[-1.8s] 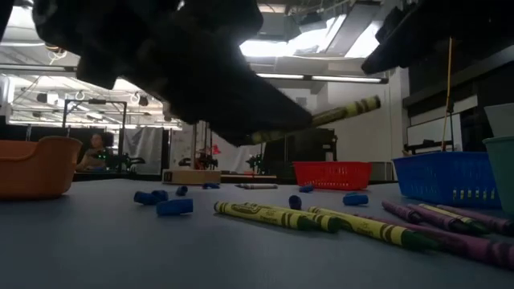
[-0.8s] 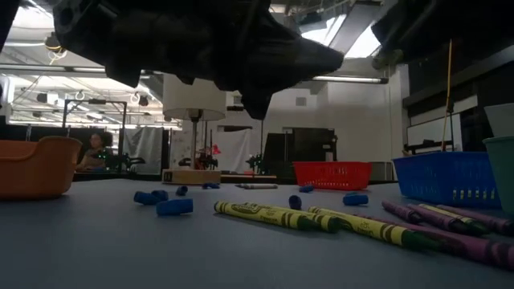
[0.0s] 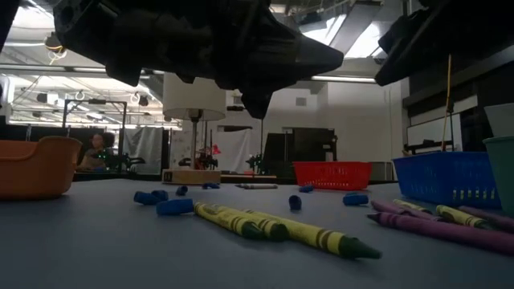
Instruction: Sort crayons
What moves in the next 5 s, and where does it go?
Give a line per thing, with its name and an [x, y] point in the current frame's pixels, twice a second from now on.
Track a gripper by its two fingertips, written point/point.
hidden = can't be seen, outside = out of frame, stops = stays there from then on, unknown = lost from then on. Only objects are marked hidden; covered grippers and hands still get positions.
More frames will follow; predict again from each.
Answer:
green crayon with yellow wrapper: [418, 210] [418, 210] [418, 210] [413, 209] [405, 208] [398, 207] [383, 141] hidden hidden hidden hidden
purple crayon: [446, 231] [441, 234] [437, 236] [432, 239] [426, 243] [421, 246] [402, 252] [395, 254] stops
purple crayon: [391, 210] [391, 210] [392, 210] [372, 209] [338, 208] [304, 206] stops
purple crayon: [422, 217] [424, 217] [425, 217] [404, 216] [368, 214] [333, 211] [316, 209] [310, 209] stops
robot's left gripper: [339, 60]/[339, 60] [339, 53]/[339, 43] [329, 42]/[328, 31] [328, 46]/[328, 37] stops
robot's right gripper: [399, 70]/[379, 83] [403, 82]/[377, 94] [412, 153]/[379, 151] [414, 215]/[382, 206] [411, 217]/[394, 213] [405, 214]/[399, 212] [387, 149]/[383, 149] [458, 89]/[450, 91] outside outside outside

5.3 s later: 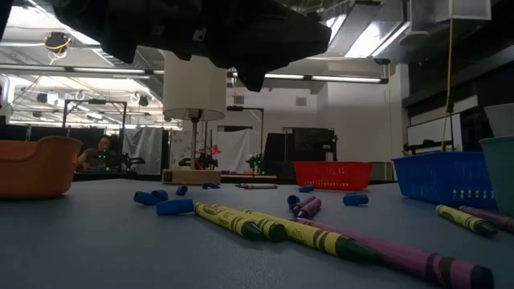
green crayon with yellow wrapper: [229, 220] [229, 220] [229, 220] [229, 220] [225, 220] [219, 221] [218, 221] [230, 218] [253, 197] [340, 108] hidden
green crayon with yellow wrapper: [250, 222] [250, 222] [250, 222] [250, 222] [248, 222] [245, 222] [244, 221] [253, 217] [258, 217] [261, 216] [262, 216]
green crayon with yellow wrapper: [312, 235] [312, 235] [312, 235] [312, 235] [312, 235] [311, 235] [315, 234] [342, 230] [353, 229] [361, 228] [363, 227]
purple crayon: [394, 254] [394, 254] [394, 254] [394, 254] [394, 254] [394, 254] [398, 253] [426, 246] [439, 236] [445, 231] [447, 230]
blue eraser cap: [174, 207] [174, 207] [174, 207] [174, 207] [169, 207] [160, 207] [152, 207] stops
robot's left gripper: [328, 44]/[328, 35] [295, 113]/[284, 99] [218, 192]/[190, 193] [219, 193]/[193, 197] [210, 210]/[182, 217] [201, 218]/[173, 225] [194, 220]/[180, 223] [189, 221]/[185, 222] [206, 209]/[204, 209] [300, 120]/[298, 120] [366, 27]/[366, 26]

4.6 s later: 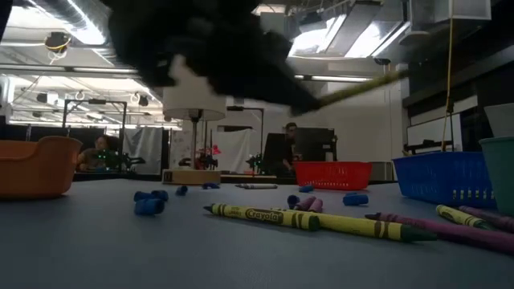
robot's left gripper: [318, 104]/[317, 104] [377, 12]/[377, 11] outside outside outside [499, 87]/outside [396, 77]/[401, 72] [255, 132]/[244, 123] [239, 158]/[226, 152] [227, 218]/[213, 221] [220, 225]/[211, 228]

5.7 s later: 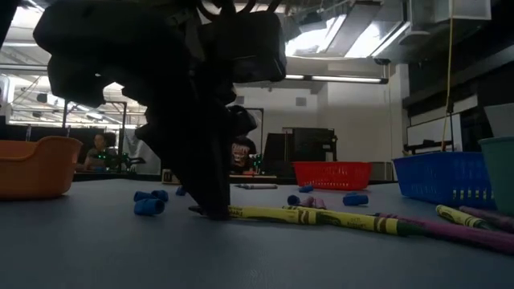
green crayon with yellow wrapper: [254, 214] [316, 158] [369, 83] [394, 29] [400, 20] [406, 11] [406, 11] [406, 10] hidden hidden hidden
purple crayon: [306, 205] [315, 206] stops
purple crayon: [320, 207] [337, 208] stops
robot's left gripper: [227, 218]/[226, 219] [283, 166]/[283, 166] [344, 91]/[345, 92] [379, 29]/[380, 28] [379, 28]/[380, 27] [380, 27]/[381, 27] [380, 26]/[382, 26] [381, 26]/[382, 26] [381, 27]/[382, 26] [383, 26]/[390, 22] [381, 28]/[392, 20]
robot's right gripper: outside outside outside outside outside outside [414, 12]/[397, 15] [414, 12]/[398, 15] [407, 13]/[404, 14] [443, 12]/[439, 14] outside

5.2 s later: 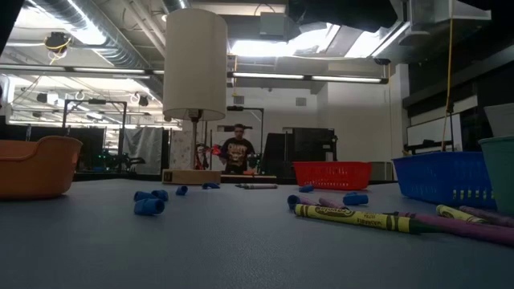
green crayon with yellow wrapper: [366, 219] [366, 219] [366, 219] [366, 219] [366, 219] [366, 219] [366, 219] [367, 219] [373, 218] [401, 189] [478, 89]
green crayon with yellow wrapper: [467, 220] [467, 220] [467, 220] [467, 220] [467, 220] [467, 220] [467, 220] [467, 220] [471, 219] [481, 218] [479, 218]
purple crayon: [455, 227] [455, 227] [455, 227] [455, 227] [455, 227] [455, 227] [455, 227] [455, 227] [460, 226] [471, 225] [471, 225]
robot's left gripper: [381, 28]/[392, 20] [382, 28]/[393, 20] [350, 92]/[351, 83] [349, 147]/[347, 143] [324, 181]/[319, 181] [322, 182]/[317, 183] [318, 187]/[313, 188] [316, 231]/[311, 237] [316, 234]/[312, 239] [349, 206]/[349, 206] [446, 75]/[447, 75]
robot's right gripper: outside outside outside outside/[508, 31] outside/[507, 27] outside/[506, 26] outside/[506, 26] outside/[505, 24] outside/[504, 22] outside/[503, 17] outside

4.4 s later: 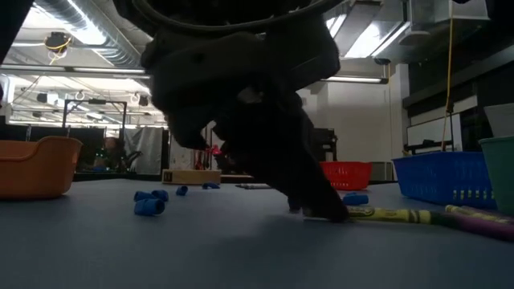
green crayon with yellow wrapper: [382, 214] [478, 89] hidden hidden hidden hidden hidden hidden hidden hidden hidden
purple crayon: [344, 208] [344, 208] [344, 208] [344, 208] [344, 208] [344, 208] [344, 208] [344, 208] [344, 208] [340, 208] [333, 208]
robot's left gripper: [340, 215]/[339, 215] [427, 105]/[428, 104] outside outside outside [463, 58]/[472, 50] outside [207, 34]/[206, 27] [192, 86]/[194, 79] [202, 79]/[205, 71] [208, 72]/[211, 63]
robot's right gripper: outside/[503, 17] outside/[505, 18] outside outside outside [484, 15]/[456, 22] [439, 35]/[412, 34] [383, 85]/[358, 85] [348, 167]/[327, 162] [343, 214]/[322, 207] [345, 220]/[323, 213]

